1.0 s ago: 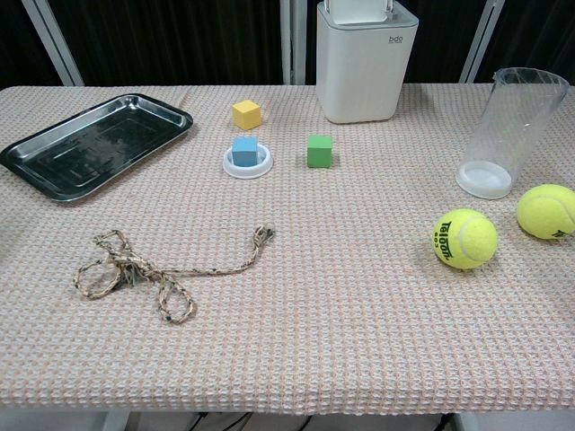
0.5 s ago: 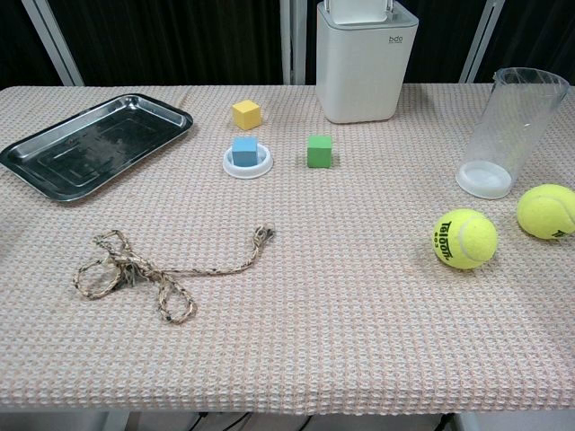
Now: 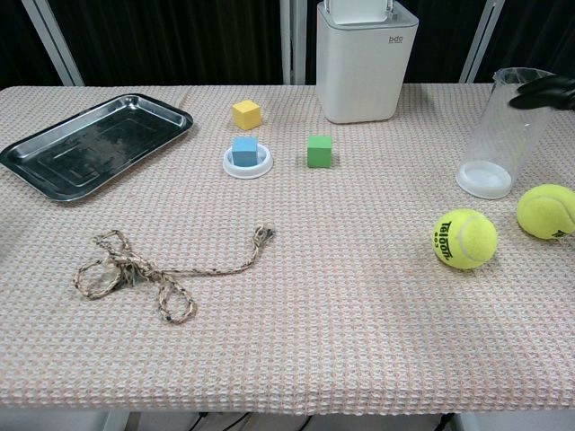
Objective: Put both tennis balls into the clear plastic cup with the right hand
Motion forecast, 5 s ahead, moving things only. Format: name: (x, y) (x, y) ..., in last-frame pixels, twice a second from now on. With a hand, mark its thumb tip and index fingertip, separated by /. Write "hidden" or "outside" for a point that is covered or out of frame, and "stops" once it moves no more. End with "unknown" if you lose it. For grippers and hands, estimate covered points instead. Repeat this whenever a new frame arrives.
yellow tennis ball: (464, 239) (464, 239) (470, 240) (481, 155) (512, 42) (534, 43) (530, 82) (504, 142) (493, 166) stops
right robot hand: (573, 184)/(509, 103) (493, 286)/(416, 189) (479, 274)/(432, 224) (479, 189)/(442, 141) (502, 79)/(473, 24) (523, 74)/(502, 24) (529, 86)/(510, 34) outside outside outside (557, 229)/(568, 141)

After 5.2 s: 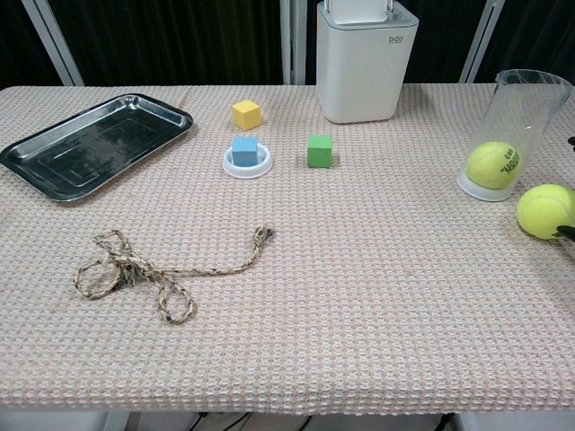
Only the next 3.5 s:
yellow tennis ball: (548, 212) (548, 212) (550, 206) (553, 195) hidden (552, 29) (535, 88) (520, 123)
right robot hand: (557, 229)/(568, 141) (547, 236)/(552, 160) (539, 231)/(533, 175) (543, 220)/(536, 169) outside (540, 59)/(533, 4) (531, 83)/(529, 16) outside

